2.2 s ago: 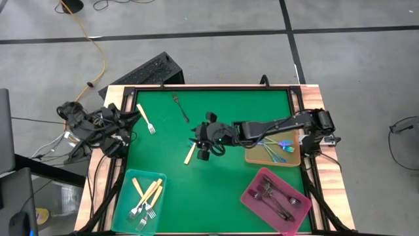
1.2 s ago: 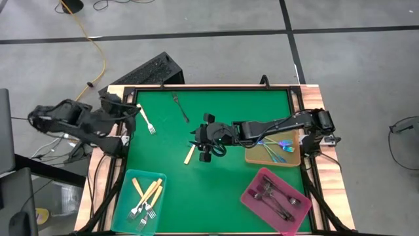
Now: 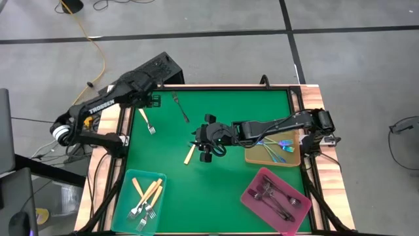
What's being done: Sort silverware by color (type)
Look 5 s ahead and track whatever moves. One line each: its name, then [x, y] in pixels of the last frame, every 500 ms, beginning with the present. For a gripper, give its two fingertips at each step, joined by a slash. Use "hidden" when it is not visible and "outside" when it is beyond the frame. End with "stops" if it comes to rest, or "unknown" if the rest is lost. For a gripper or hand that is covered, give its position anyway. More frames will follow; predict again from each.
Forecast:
wooden-handled fork: [146, 119] [146, 119] [147, 119] [147, 119] [153, 115] [159, 109] [158, 107] [160, 110] [166, 116] [173, 121] [178, 123]
robot's left gripper: [142, 103]/[147, 103] [143, 115]/[148, 114] [145, 119]/[150, 116] [146, 119]/[148, 117] [148, 118]/[149, 118] [160, 108]/[160, 108] [159, 108]/[159, 108] [162, 113]/[162, 114] [170, 119]/[170, 120] [171, 123]/[171, 124] [181, 127]/[181, 127]
robot's right gripper: [190, 142]/[192, 134] [190, 142]/[192, 134] [190, 142]/[192, 134] [190, 142]/[192, 134] [190, 142]/[192, 134] [188, 143]/[189, 135] [177, 146]/[177, 137] [173, 134]/[173, 125] [173, 128]/[174, 117] [173, 124]/[175, 113] [173, 124]/[175, 113]

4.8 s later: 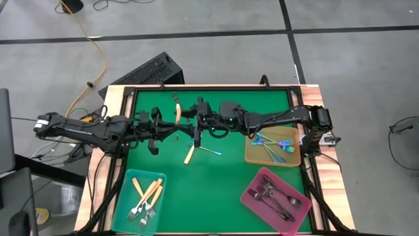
wooden-handled fork: [177, 123] [179, 123] [180, 121] [183, 116] [178, 147] [161, 180] [154, 187] [150, 189] [150, 195] [151, 197] [151, 198]
robot's left gripper: [178, 126]/[178, 127] [179, 126]/[179, 127] [180, 126]/[180, 128] [177, 126]/[177, 134] [156, 109]/[159, 115] [150, 104]/[154, 109] stops
robot's right gripper: [173, 124]/[175, 113] [173, 124]/[174, 116] [174, 123]/[174, 120] [176, 120]/[177, 117] [176, 143]/[176, 140] [156, 180]/[154, 176] [148, 191]/[145, 189] [147, 194]/[145, 191] [148, 201]/[146, 198] [146, 193]/[145, 191] [151, 204]/[149, 204]

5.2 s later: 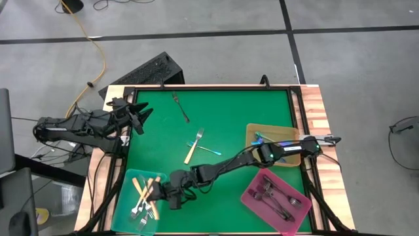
wooden-handled fork: [151, 198] [151, 189] [151, 190] [151, 192] [152, 195] [151, 194] [151, 194] [152, 191] [151, 189] [151, 193] [151, 193]
robot's right gripper: [148, 202]/[147, 202] [148, 192]/[147, 192] [149, 192]/[147, 192] [152, 208]/[151, 209] [150, 199]/[148, 200] [148, 198]/[147, 198] [148, 199]/[145, 198] [148, 199]/[144, 197] [147, 196]/[144, 192] [147, 200]/[143, 195] [147, 204]/[144, 197]

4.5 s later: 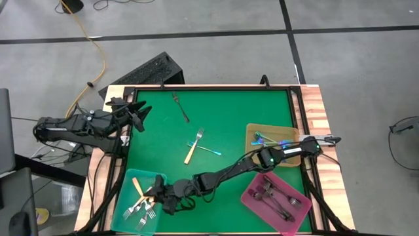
robot's left gripper: [146, 102]/[151, 106] [146, 102]/[151, 106] [146, 102]/[151, 106] [146, 102]/[151, 106] [146, 102]/[151, 106] [147, 103]/[151, 106] [150, 107]/[154, 110] [177, 125]/[177, 133] [162, 130]/[159, 140] [146, 164]/[142, 169] [156, 180]/[156, 180]
robot's right gripper: [147, 200]/[143, 195] [147, 204]/[144, 197] [148, 209]/[143, 203] [149, 209]/[144, 201] [146, 199]/[142, 192] [149, 194]/[145, 187] [148, 190]/[145, 182] [148, 189]/[145, 181] [150, 187]/[147, 180] [151, 183]/[148, 176] [151, 182]/[148, 175]

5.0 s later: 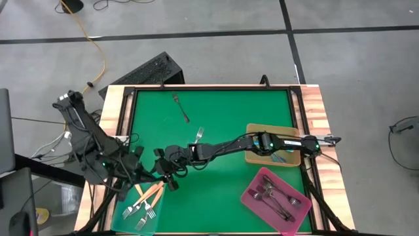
wooden-handled fork: [149, 188] [149, 188] [149, 188] [149, 188] [149, 188] [148, 190] [142, 195] [138, 199] stops
robot's left gripper: [156, 180]/[156, 180] [157, 184]/[157, 184] [154, 186]/[154, 186] [150, 187]/[150, 187] [155, 169]/[155, 169] [156, 173]/[156, 173] [153, 189]/[153, 189] [150, 193]/[150, 193] [152, 171]/[152, 171] [146, 156]/[146, 156] [144, 153]/[144, 153]
robot's right gripper: [151, 182]/[148, 175] [151, 182]/[148, 175] [151, 183]/[148, 175] [151, 183]/[148, 176] [151, 183]/[148, 176] [151, 184]/[148, 176] [151, 184]/[148, 176] [155, 184]/[151, 177] [164, 146]/[162, 139] [187, 131]/[188, 124] [192, 139]/[193, 133]

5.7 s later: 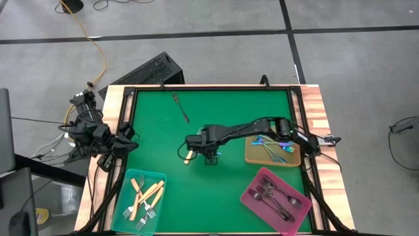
iridescent fork: [204, 149] [204, 149] [204, 149] [204, 149] [204, 149] [204, 149] [205, 143] [206, 134] [207, 125] [225, 117] [243, 109]
robot's left gripper: [137, 148]/[137, 148] [140, 142]/[140, 142] [143, 137]/[143, 137] [145, 133]/[145, 133] stops
robot's right gripper: [209, 150]/[209, 143] [220, 136]/[222, 129] [212, 143]/[214, 137] [203, 152]/[204, 146] [201, 153]/[203, 147] [203, 149]/[204, 148] [203, 148]/[204, 148] [201, 140]/[201, 140] [207, 126]/[207, 125] [211, 119]/[211, 118] [225, 108]/[225, 107]

